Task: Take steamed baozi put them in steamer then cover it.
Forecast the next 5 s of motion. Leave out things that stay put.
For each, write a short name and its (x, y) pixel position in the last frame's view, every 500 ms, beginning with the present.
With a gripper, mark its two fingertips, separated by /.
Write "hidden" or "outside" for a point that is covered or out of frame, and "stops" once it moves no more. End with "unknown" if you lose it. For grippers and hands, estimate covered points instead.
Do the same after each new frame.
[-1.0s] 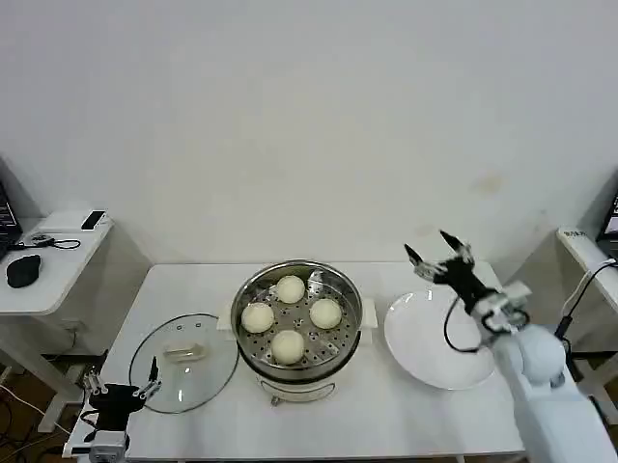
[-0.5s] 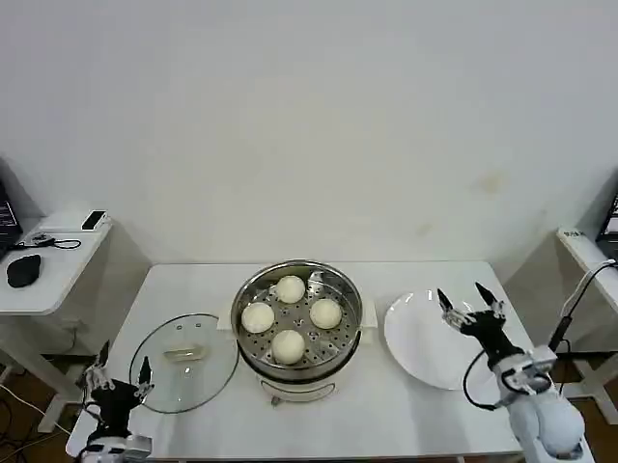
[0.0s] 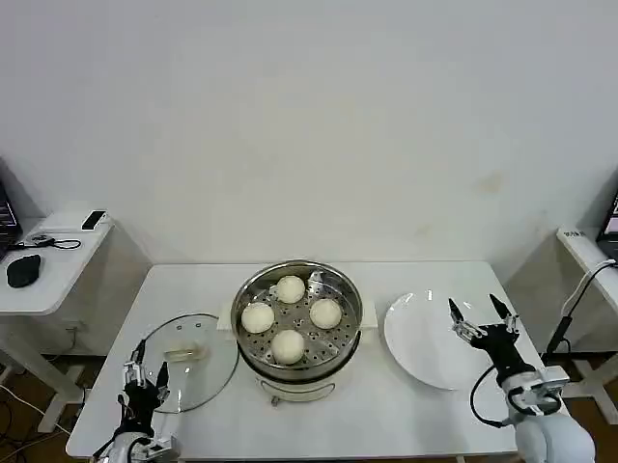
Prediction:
glass lid with cream handle: (184, 363) (184, 363) (184, 363) (184, 363) (184, 363) (184, 362) (184, 360) (176, 356) (149, 341) (123, 326) (150, 310)
robot's left gripper: (154, 342)/(172, 361) (175, 341)/(189, 362) (177, 333)/(189, 353) (177, 326)/(188, 346) (175, 322)/(188, 342) (180, 326)/(185, 334) (184, 333)/(184, 333) (175, 331)/(175, 331) (140, 320)/(140, 320) (103, 301)/(103, 301) (141, 270)/(141, 270)
robot's right gripper: (456, 295)/(491, 292) (466, 299)/(502, 297) (468, 302)/(503, 301) (462, 310)/(497, 309) (459, 316)/(493, 315) (459, 318)/(493, 318) (460, 320)/(494, 319) (466, 316)/(500, 316) (467, 308)/(501, 309) (474, 307)/(508, 310) (483, 302)/(519, 305)

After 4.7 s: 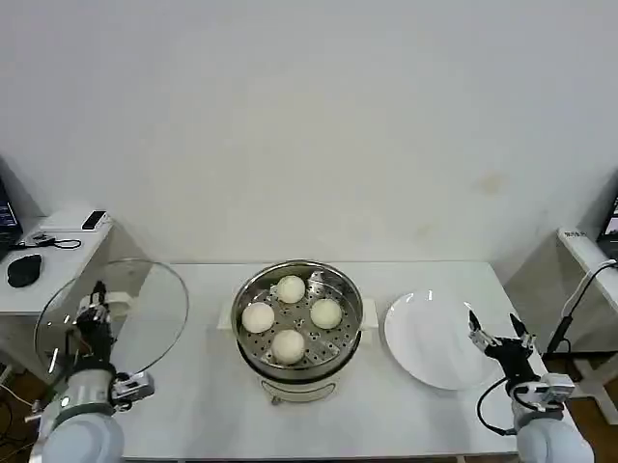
glass lid with cream handle: (112, 320) (175, 304) (230, 295) (266, 298) (285, 305) (293, 310) (295, 312) stops
robot's left gripper: (110, 284)/(110, 284) (169, 267)/(169, 267) (230, 261)/(230, 261) (270, 264)/(270, 264) (286, 269)/(286, 269) (296, 278)/(296, 278) (303, 279)/(303, 279) (302, 283)/(302, 283) (305, 283)/(305, 283) (305, 271)/(310, 296) (295, 272)/(301, 297)
robot's right gripper: (477, 307)/(512, 310) (487, 300)/(524, 303) (498, 299)/(535, 303) (505, 298)/(542, 303) stops

